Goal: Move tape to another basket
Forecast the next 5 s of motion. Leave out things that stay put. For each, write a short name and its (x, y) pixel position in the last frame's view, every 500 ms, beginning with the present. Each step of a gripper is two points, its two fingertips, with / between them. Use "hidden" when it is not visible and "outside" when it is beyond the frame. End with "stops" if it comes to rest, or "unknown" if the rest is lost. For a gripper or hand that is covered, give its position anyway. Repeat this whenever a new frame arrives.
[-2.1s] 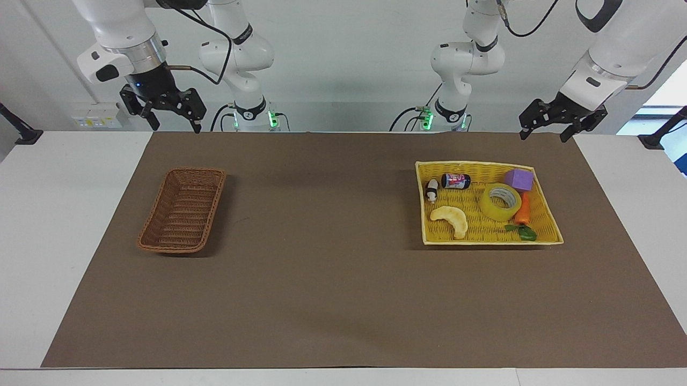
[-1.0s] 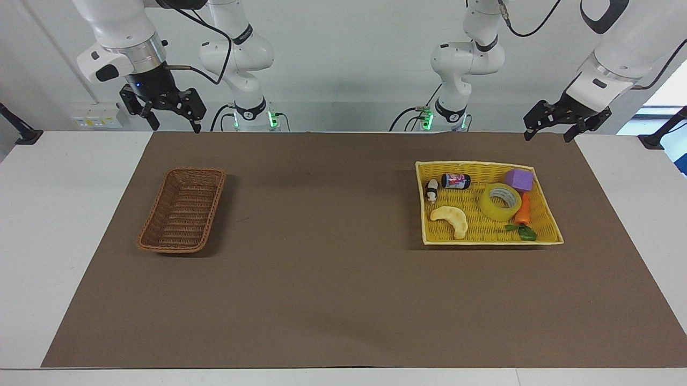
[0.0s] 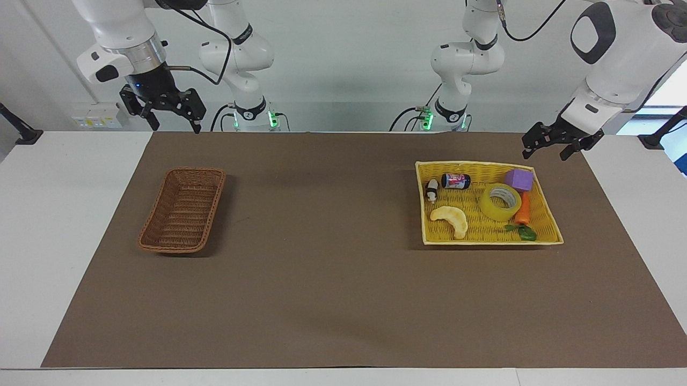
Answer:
yellow tape roll: (499, 202) (499, 202) (499, 202) (499, 202) (499, 202) (505, 201) (516, 194) (497, 191) (434, 184) (388, 167) (351, 157)
robot's left gripper: (527, 156)/(562, 157) (532, 170)/(566, 174) (522, 189)/(554, 194) (507, 202)/(536, 207) (511, 206)/(518, 207) (515, 203)/(522, 204) (535, 194)/(542, 194) (512, 194)/(519, 194) (445, 185)/(452, 185) (398, 169)/(404, 171) (361, 158)/(368, 160)
robot's right gripper: (158, 128)/(197, 130) (158, 128)/(197, 130) (158, 128)/(197, 130) (158, 128)/(197, 130) (157, 128)/(196, 131) (157, 128)/(196, 131) (158, 128)/(197, 131) (209, 136)/(245, 132) (290, 142)/(321, 137) (315, 156)/(342, 151) (332, 169)/(359, 164)

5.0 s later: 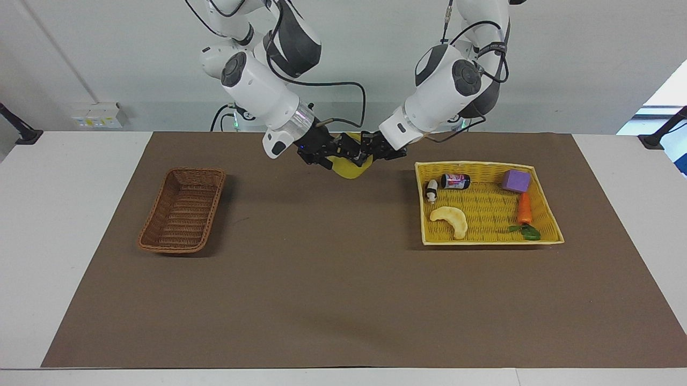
yellow tape roll: (351, 157) (351, 163) (350, 166) (349, 166) (344, 168) (285, 191) (213, 198) (190, 199) (188, 205) (186, 209) (184, 213)
robot's left gripper: (362, 159)/(368, 161) (362, 164)/(369, 166) (363, 167)/(369, 170) (361, 167)/(369, 170) (384, 170)/(410, 177) (441, 183)/(467, 185) (507, 181)/(540, 182) (524, 163)/(561, 163) (528, 159)/(566, 159) stops
robot's right gripper: (333, 168)/(360, 164) (330, 170)/(358, 162) (333, 170)/(356, 163) (342, 170)/(346, 169) (340, 172)/(340, 172) (282, 193)/(282, 193) (212, 200)/(212, 200) (188, 200)/(188, 200) (188, 207)/(188, 207) (181, 209)/(192, 208) (156, 210)/(176, 207)

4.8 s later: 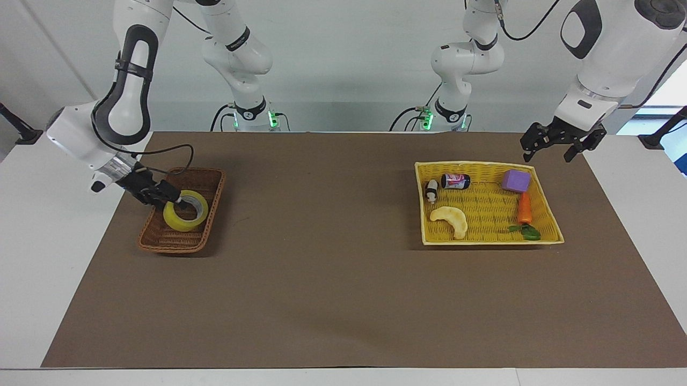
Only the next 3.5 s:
robot's right gripper: (167, 210)/(185, 207) (134, 206)/(161, 201) (146, 184)/(180, 182) (150, 142)/(187, 143) (140, 129)/(179, 132) (141, 128)/(180, 130) (145, 121)/(184, 123) (145, 122)/(184, 123)

